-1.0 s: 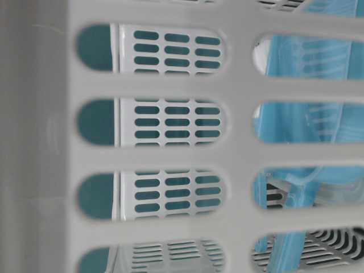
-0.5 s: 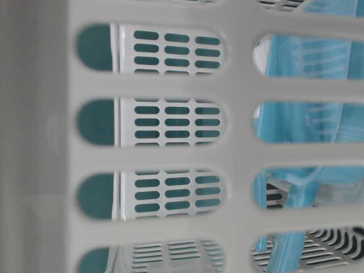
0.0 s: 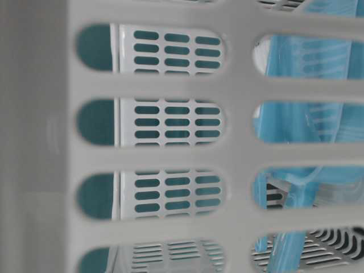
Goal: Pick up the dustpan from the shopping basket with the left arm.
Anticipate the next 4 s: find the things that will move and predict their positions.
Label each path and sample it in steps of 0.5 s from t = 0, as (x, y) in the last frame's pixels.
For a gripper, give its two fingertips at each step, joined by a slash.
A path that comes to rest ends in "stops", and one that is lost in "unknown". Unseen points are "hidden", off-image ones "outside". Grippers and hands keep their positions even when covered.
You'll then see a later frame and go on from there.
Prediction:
blue plastic dustpan: (318, 111) (318, 111) (318, 111) (318, 112) (196, 102) hidden hidden hidden hidden
left gripper: outside (181, 207)/(176, 229) (287, 205)/(281, 229) (325, 213)/(333, 232) (219, 186)/(222, 204) outside outside outside outside

